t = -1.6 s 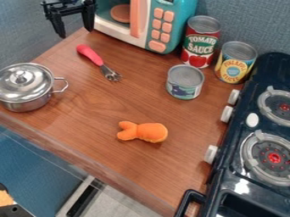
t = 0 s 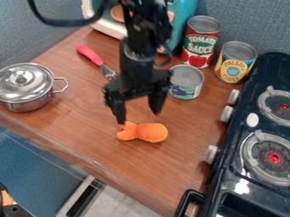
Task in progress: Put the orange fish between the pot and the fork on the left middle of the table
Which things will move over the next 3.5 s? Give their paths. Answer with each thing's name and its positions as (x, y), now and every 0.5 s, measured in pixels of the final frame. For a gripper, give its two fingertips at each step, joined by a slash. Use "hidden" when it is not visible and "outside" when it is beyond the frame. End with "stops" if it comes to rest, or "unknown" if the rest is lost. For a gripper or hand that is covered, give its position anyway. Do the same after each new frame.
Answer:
orange plush fish: (143, 132) (144, 129) (145, 127) (131, 109) (106, 81) (84, 60) (70, 61) (56, 62)
black robot gripper: (121, 124)/(156, 114) (131, 132)/(161, 123) (141, 140)/(167, 132) (130, 126)/(153, 119) (107, 98)/(126, 92) (85, 75)/(103, 70) (69, 75)/(92, 69) (54, 74)/(81, 67)

